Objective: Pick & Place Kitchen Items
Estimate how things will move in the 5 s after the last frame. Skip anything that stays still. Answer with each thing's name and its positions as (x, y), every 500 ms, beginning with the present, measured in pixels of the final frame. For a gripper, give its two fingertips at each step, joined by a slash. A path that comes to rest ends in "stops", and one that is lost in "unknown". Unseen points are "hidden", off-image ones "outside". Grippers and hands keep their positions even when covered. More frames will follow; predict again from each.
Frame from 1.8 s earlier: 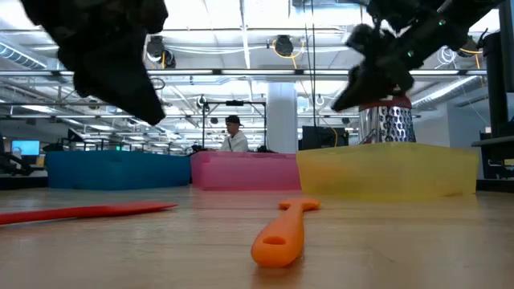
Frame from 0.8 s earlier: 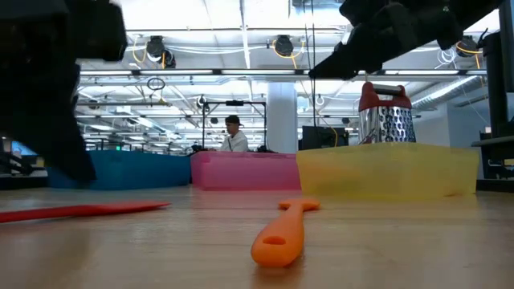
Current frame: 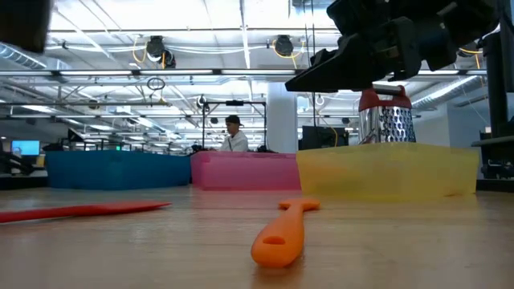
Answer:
red silicone spatula: (66, 212) (66, 212) (87, 208) (83, 215) (82, 215) (81, 216) (92, 214) (126, 210) (166, 206) (182, 200) (183, 193)
orange silicone spatula: (286, 228) (286, 228) (286, 228) (286, 228) (286, 228) (286, 228) (286, 228) (306, 229) (360, 229) (400, 227) (406, 227)
robot's left gripper: outside outside outside outside outside outside outside outside (1, 242)/(0, 243) (32, 233)/(32, 233) (38, 231)/(39, 231)
robot's right gripper: (293, 85)/(286, 87) (287, 73)/(281, 77) (287, 73)/(281, 76) (287, 73)/(272, 81) (210, 139)/(202, 144) (215, 110)/(198, 116) (216, 114)/(199, 121) (237, 158)/(222, 167) (274, 181)/(257, 196) (260, 178)/(251, 195) (273, 171)/(261, 193)

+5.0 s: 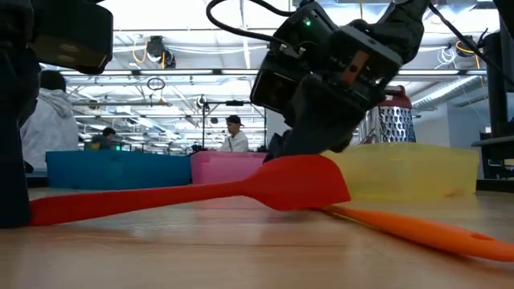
red silicone spatula: (183, 193) (175, 197) (175, 197) (193, 182) (239, 162) (319, 133) (368, 114) (379, 112) hidden hidden hidden
robot's left gripper: (38, 231)/(39, 231) (38, 232)/(38, 232) (42, 230)/(42, 230) (60, 223)/(60, 223) (84, 217)/(87, 221) (91, 214)/(96, 219) (104, 211)/(110, 216) (113, 210)/(120, 214) (117, 209)/(126, 213) (123, 208)/(132, 212) (175, 197)/(179, 203)
robot's right gripper: (273, 171)/(261, 193) (262, 167)/(255, 190) (283, 185)/(272, 201) (282, 196)/(279, 199) (313, 167)/(311, 169) (372, 103)/(369, 105) (416, 102)/(415, 102) (433, 105)/(431, 105) (433, 134)/(430, 135) (418, 140)/(411, 140) (370, 114)/(364, 115)

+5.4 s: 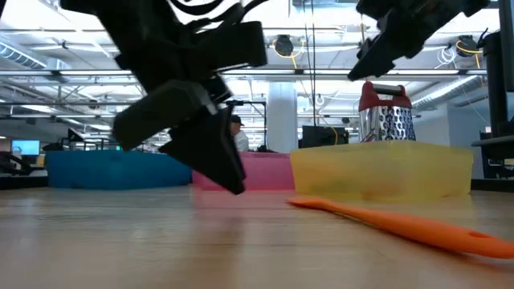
orange silicone spatula: (406, 226) (406, 226) (406, 226) (406, 226) (409, 226) (411, 226) (376, 226) (332, 226) (320, 226) (317, 226) (321, 223)
robot's left gripper: (241, 179)/(238, 190) (298, 160)/(285, 175) (330, 163)/(313, 176) (309, 186)/(294, 190) (300, 192)/(284, 193) (339, 188)/(329, 191) (321, 222)/(310, 224) (275, 218)/(261, 217) (267, 157)/(246, 160) (322, 123)/(286, 134) (334, 217)/(275, 238)
robot's right gripper: (354, 73)/(349, 81) (378, 54)/(368, 65) (374, 68)/(365, 81) (372, 73)/(365, 85) (373, 73)/(365, 85) (380, 66)/(367, 82) (380, 65)/(367, 82) (385, 61)/(371, 78) (396, 56)/(379, 74) stops

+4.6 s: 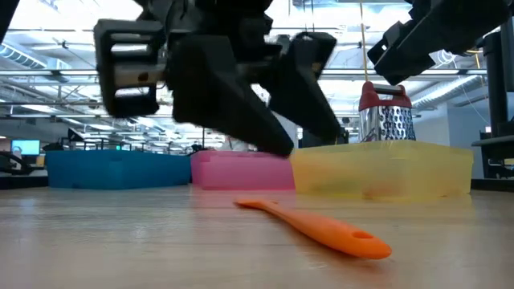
orange silicone spatula: (316, 226) (322, 222) (327, 218) (341, 206) (349, 197) (345, 195) (343, 193) (335, 192) (328, 176) (320, 138) (331, 101)
robot's left gripper: (330, 126)/(284, 140) (326, 244)/(269, 266) (309, 263)/(299, 267) (367, 217)/(362, 219) (375, 210)/(373, 212) (380, 202)/(380, 203) (388, 193)/(389, 195) (388, 187)/(390, 189) (391, 159)/(393, 159) (366, 57)/(368, 52) (325, 29)/(327, 25)
robot's right gripper: (396, 55)/(377, 71) (396, 55)/(377, 71) (395, 53)/(377, 70) (454, 81)/(422, 107) (446, 164)/(416, 170) (441, 191)/(422, 196) (446, 213)/(429, 214) (426, 219)/(420, 219) (421, 220)/(419, 219) (414, 163)/(412, 164) (402, 117)/(400, 118)

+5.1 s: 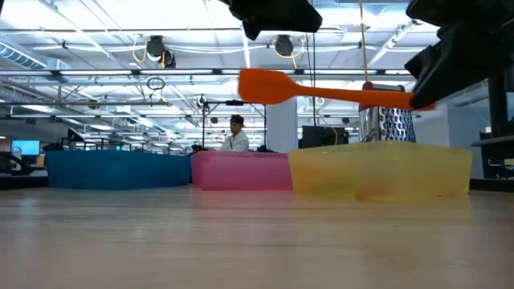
orange silicone spatula: (334, 94) (376, 127) (381, 141) (377, 163) hidden hidden hidden hidden hidden hidden hidden
robot's left gripper: (320, 26)/(321, 22) (312, 21)/(314, 17) (311, 23)/(312, 19) (311, 23)/(312, 19) (309, 25)/(310, 21) (260, 5)/(261, 1) outside outside (118, 18)/(117, 15) (120, 33)/(118, 31) (120, 44)/(117, 42)
robot's right gripper: (407, 109)/(406, 110) (445, 124)/(442, 124) (446, 132)/(444, 132) (427, 157)/(426, 156) (421, 162)/(421, 158) (400, 139)/(401, 138) (363, 86)/(363, 86) (357, 51)/(357, 51) (364, 22)/(364, 23) (365, 25)/(365, 25) (399, 25)/(399, 25)

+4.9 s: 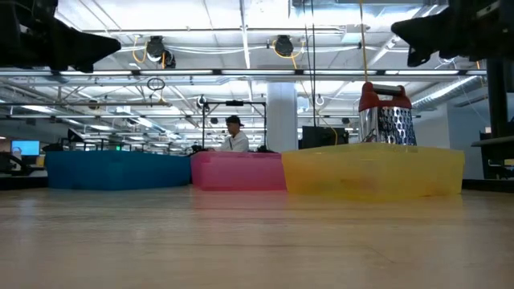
robot's right gripper: (393, 28)/(393, 28) (406, 34)/(406, 34) (405, 46)/(405, 46) (404, 74)/(404, 74) (400, 98)/(399, 98) stops

